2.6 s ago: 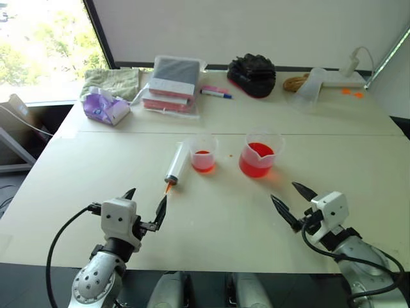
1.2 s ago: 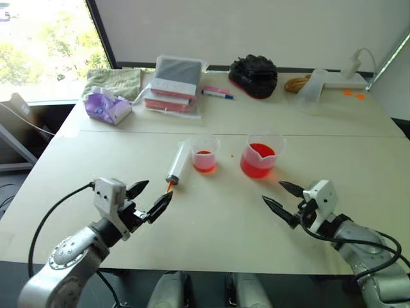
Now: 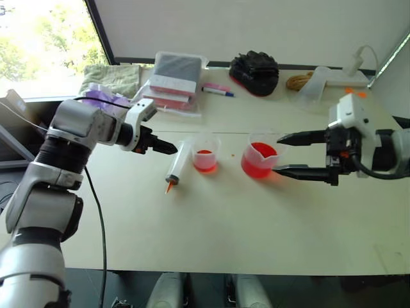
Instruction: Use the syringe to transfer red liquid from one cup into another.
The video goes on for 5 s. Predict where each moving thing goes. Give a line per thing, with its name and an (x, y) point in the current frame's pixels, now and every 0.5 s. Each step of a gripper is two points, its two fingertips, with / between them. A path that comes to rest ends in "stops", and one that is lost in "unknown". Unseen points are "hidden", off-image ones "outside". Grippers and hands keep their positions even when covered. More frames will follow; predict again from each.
clear syringe with orange tip: (177, 164) (177, 163) (176, 162) (171, 161) (160, 158) (157, 131) (223, 26) (280, 51) (285, 97) (275, 129) (274, 130)
left gripper: (169, 149)/(177, 151) (174, 153)/(185, 157) (172, 155)/(187, 161) (168, 156)/(181, 163) (158, 158)/(168, 165) (154, 135)/(166, 140) (221, 38)/(235, 43) (276, 56)/(293, 67) (279, 101)/(296, 112) (270, 125)/(285, 137) (269, 126)/(284, 138)
right gripper: (272, 169)/(277, 142) (274, 169)/(281, 141) (275, 171)/(282, 144) (275, 168)/(282, 141) (274, 165)/(281, 138) (274, 162)/(281, 135) (277, 151)/(287, 125) (286, 146)/(299, 120) (293, 136)/(310, 109) (296, 108)/(316, 86) (287, 107)/(307, 93)

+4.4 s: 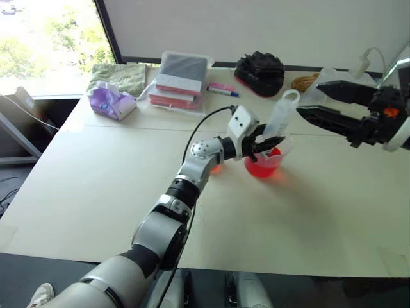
clear syringe with orange tip: (275, 128) (274, 130) (274, 130) (272, 129) (267, 126) (267, 125) (267, 124) (268, 123) (268, 124) (269, 124) (274, 121)
left gripper: (270, 124)/(285, 137) (269, 126)/(284, 138) (269, 126)/(284, 138) (268, 125)/(283, 137) (263, 124)/(278, 135) (262, 123)/(278, 134) (262, 122)/(277, 134) (262, 125)/(277, 136) (262, 126)/(277, 138) (263, 126)/(279, 138) (266, 124)/(282, 135)
right gripper: (296, 109)/(316, 86) (289, 106)/(309, 91) (273, 109)/(293, 103) (262, 102)/(283, 98) (268, 96)/(277, 94) (268, 93)/(277, 92) (268, 91)/(277, 89) (271, 88)/(280, 87) (273, 87)/(281, 85) (270, 85)/(283, 83) (261, 88)/(292, 83)

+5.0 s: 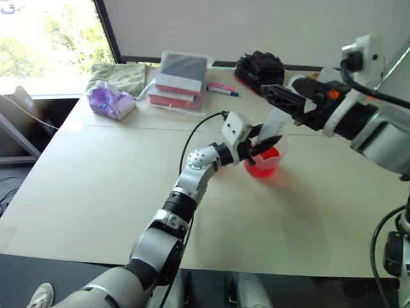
clear syringe with orange tip: (274, 121) (281, 125) (288, 108) (272, 51) (211, 72) (206, 94) (205, 103) (204, 110) (204, 114) (206, 116) (205, 117)
left gripper: (266, 124)/(282, 135) (271, 129)/(287, 141) (279, 111)/(296, 124) (265, 64)/(284, 71) (205, 83)/(225, 92) (199, 101)/(217, 108) (197, 108)/(215, 116) (196, 114)/(214, 122) (196, 117)/(213, 125) (198, 119)/(215, 127) (198, 120)/(215, 128)
right gripper: (261, 88)/(292, 83) (290, 93)/(319, 83) (300, 89)/(328, 77) (290, 91)/(316, 77) (259, 87)/(282, 73) (238, 71)/(260, 58) (219, 74)/(240, 67) (206, 76)/(225, 73) (208, 77)/(219, 75) (211, 78)/(217, 77) (207, 81)/(213, 80)

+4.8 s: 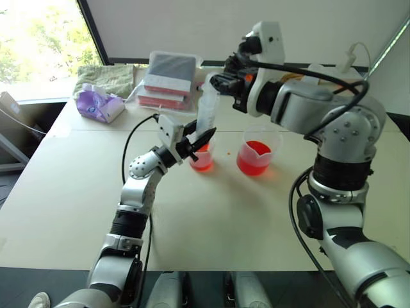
clear syringe with orange tip: (206, 117) (202, 118) (200, 120) (199, 122) (199, 123) (197, 122) (193, 119) (192, 102) (172, 82) (157, 110) (164, 143)
left gripper: (199, 119)/(217, 128) (196, 120)/(213, 128) (194, 121)/(211, 129) (194, 122)/(211, 130) (195, 123)/(211, 131) (192, 122)/(209, 130) (189, 120)/(205, 126) (188, 106)/(206, 111) (169, 87)/(188, 86) (154, 112)/(170, 111) (160, 142)/(173, 143)
right gripper: (210, 80)/(216, 78) (202, 84)/(209, 82) (197, 90)/(203, 87) (194, 95)/(201, 92) (194, 97)/(201, 94) (191, 98)/(200, 94) (185, 102)/(198, 93) (209, 108)/(224, 99) (230, 107)/(244, 100) (237, 111)/(251, 104) (237, 116)/(252, 110)

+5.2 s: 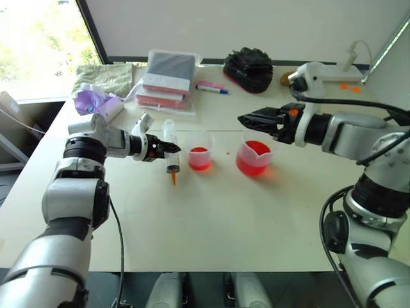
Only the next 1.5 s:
clear syringe with orange tip: (171, 149) (173, 154) (180, 155) (180, 155)
left gripper: (168, 149)/(181, 150) (167, 158)/(183, 152) (151, 154)/(167, 147) (137, 136)/(154, 147)
right gripper: (238, 118)/(252, 112) (239, 116)/(254, 111) (242, 123)/(257, 116) (275, 170)/(285, 155)

